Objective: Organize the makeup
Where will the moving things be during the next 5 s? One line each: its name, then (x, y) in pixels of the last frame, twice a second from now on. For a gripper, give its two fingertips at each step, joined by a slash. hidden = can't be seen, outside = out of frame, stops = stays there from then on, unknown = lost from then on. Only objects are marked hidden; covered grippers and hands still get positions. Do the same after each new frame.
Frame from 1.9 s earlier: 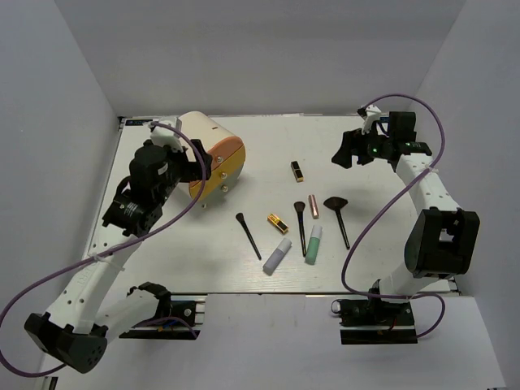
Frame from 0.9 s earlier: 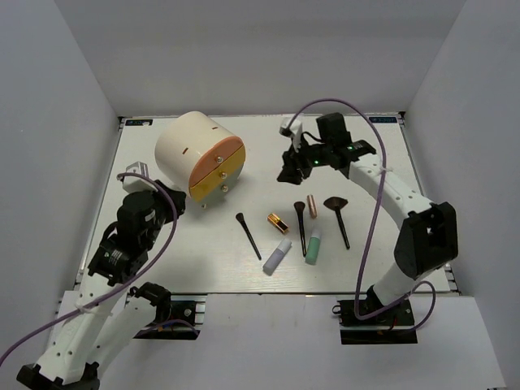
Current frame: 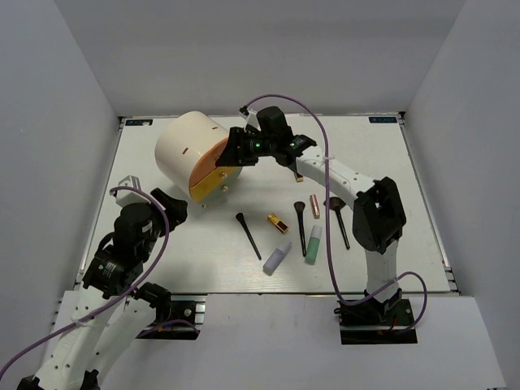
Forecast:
orange drawer with gold knob: (214, 158) (214, 158) (214, 158) (219, 162) (224, 165) stops
lavender bottle with white cap: (277, 256) (277, 256) (277, 256) (277, 256) (277, 256) (277, 256) (277, 256) (277, 256) hidden hidden (236, 140)
robot's left gripper: (168, 211)/(184, 202) (166, 211)/(183, 202) (165, 211)/(182, 201) (169, 207)/(186, 198) (174, 201)/(191, 193) (219, 175)/(233, 174) (265, 209)/(277, 215) (270, 240)/(285, 252) (272, 250)/(279, 257) (283, 238)/(290, 243) (252, 145)/(262, 149)
robot's right gripper: (216, 164)/(226, 165) (214, 163)/(221, 163) (215, 160)/(219, 161) (232, 171)/(236, 171) (231, 174)/(243, 172) (278, 187)/(278, 187) (317, 186)/(317, 186) (329, 183)/(329, 183) (330, 183)/(330, 183) (330, 182)/(330, 182) (324, 183)/(325, 183)

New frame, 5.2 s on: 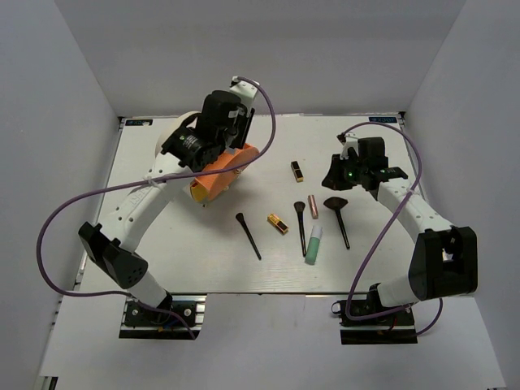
lavender bottle with white cap: (236, 140) (229, 149) (232, 158) stops
green bottle with white cap: (314, 245) (314, 245) (314, 245) (314, 245) (314, 245) (314, 244) (313, 244) (313, 245) (299, 217) (274, 168) (237, 144)
robot's left gripper: (233, 127)/(243, 132) (224, 137)/(232, 142) (218, 139)/(233, 148) (220, 123)/(223, 124) (187, 159)/(206, 160) (176, 185)/(195, 182) (175, 192)/(194, 189) (181, 199)/(199, 196) (182, 202)/(199, 198) (182, 205)/(199, 201) (180, 208)/(196, 203)
robot's right gripper: (323, 183)/(323, 183) (323, 183)/(324, 182) (319, 183)/(325, 183) (316, 191)/(317, 190) (322, 238)/(315, 222) (321, 246)/(309, 233) (317, 245)/(311, 239) (320, 250)/(313, 244) (318, 240)/(311, 233) (279, 175)/(276, 166) (231, 143)/(229, 133)

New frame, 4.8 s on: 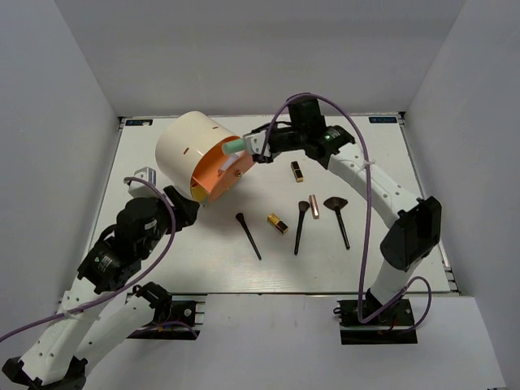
orange drawer with gold knob: (227, 168) (227, 168) (227, 168) (227, 169) (227, 169) (227, 169) (225, 167) (222, 164) (217, 160) stops
green bottle with white cap: (242, 144) (228, 146) (223, 151) (218, 160) (217, 167) (221, 168) hidden hidden hidden hidden hidden
robot's left gripper: (181, 207)/(197, 203) (180, 210)/(196, 205) (180, 211)/(196, 206) (180, 211)/(196, 206) (215, 206)/(223, 205) (238, 202)/(241, 203) (236, 179)/(239, 180) (230, 178)/(233, 178) (222, 169)/(226, 169) (214, 165)/(219, 165) (210, 159)/(227, 160)
robot's right gripper: (245, 148)/(243, 138) (226, 145)/(222, 136) (227, 157)/(223, 148) (228, 159)/(221, 144) (226, 138)/(226, 138) (273, 140)/(273, 140) (279, 154)/(279, 154) (279, 157)/(279, 157) (279, 157)/(279, 157) (280, 158)/(280, 158) (277, 164)/(278, 161)

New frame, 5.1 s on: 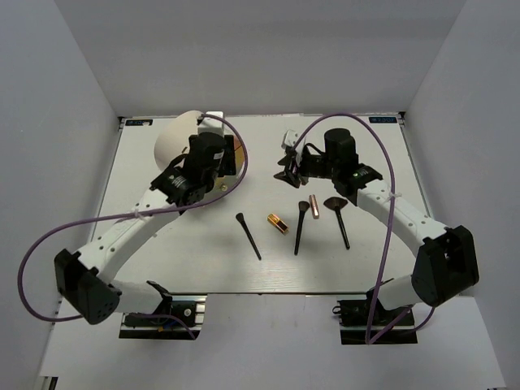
yellow drawer with gold knob: (217, 173) (217, 173) (217, 173) (217, 173) (218, 174) (224, 176) stops
robot's left gripper: (211, 157)/(230, 157) (193, 173)/(214, 171) (177, 192)/(198, 186) (177, 192)/(198, 187) (179, 192)/(199, 186) (186, 189)/(207, 184) (210, 190)/(230, 187) (248, 204)/(259, 203) (251, 233)/(262, 232) (243, 246)/(256, 246) (254, 246)/(256, 246)
robot's right gripper: (273, 175)/(277, 164) (239, 184)/(244, 177) (222, 176)/(230, 175) (219, 174)/(225, 175) (220, 174)/(223, 174) (240, 186)/(244, 186) (243, 188)/(252, 186) (283, 182)/(283, 182) (302, 185)/(302, 185) (307, 183)/(307, 183) (309, 183)/(309, 183)

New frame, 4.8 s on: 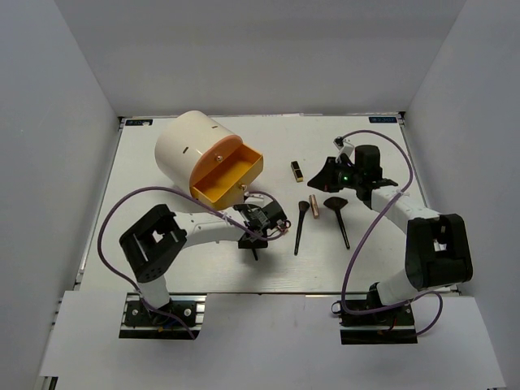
slim black makeup brush: (249, 236) (253, 246) (272, 183) hidden (234, 178) (232, 179) hidden hidden hidden hidden hidden
black fan brush: (340, 219) (340, 219) (340, 219) (340, 219) (340, 219) (340, 219) (340, 219) (341, 219) (337, 213) (291, 168) (250, 138)
robot's left gripper: (248, 245)/(257, 245) (251, 255)/(253, 256) (265, 200)/(266, 201) (221, 174)/(223, 175) (219, 168)/(225, 172) (215, 158)/(228, 164) (230, 160)/(253, 165) (260, 175)/(281, 182) (264, 177)/(284, 183) (235, 157)/(256, 161) (225, 155)/(245, 158)
robot's right gripper: (308, 183)/(308, 183) (308, 184)/(308, 184) (308, 184)/(308, 184) (309, 184)/(309, 184) (309, 187)/(309, 187) (308, 198)/(310, 197) (323, 207)/(329, 205) (341, 220)/(347, 218) (339, 219)/(341, 218) (301, 162)/(302, 161) (240, 140)/(242, 141)

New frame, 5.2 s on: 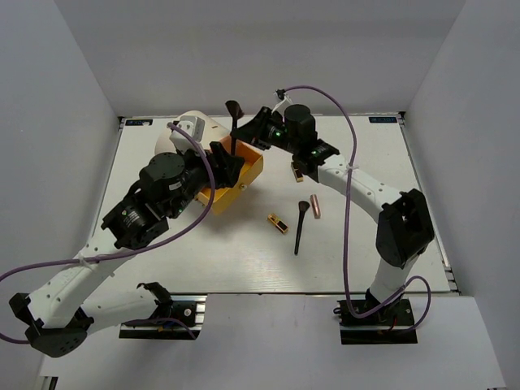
black fan brush: (234, 128) (225, 146) (227, 150) (228, 156) (232, 178) stops
black round powder brush: (300, 227) (300, 227) (300, 227) (300, 227) (300, 227) (300, 227) (300, 227) (300, 227) (300, 227) (300, 220) (300, 212)
robot's left gripper: (222, 155)/(242, 158) (219, 155)/(240, 157) (218, 155)/(239, 157) (218, 155)/(239, 157) (218, 155)/(239, 157) (243, 160)/(257, 162) (290, 205)/(304, 211) (304, 222)/(318, 229) (296, 222)/(307, 227) (296, 224)/(299, 225) (303, 187)/(306, 188)
robot's right gripper: (232, 134)/(233, 134) (223, 152)/(225, 153) (224, 156)/(225, 157) (223, 157)/(227, 160) (224, 160)/(231, 163) (259, 130)/(259, 130) (331, 159)/(332, 160) (337, 173)/(339, 174) stops

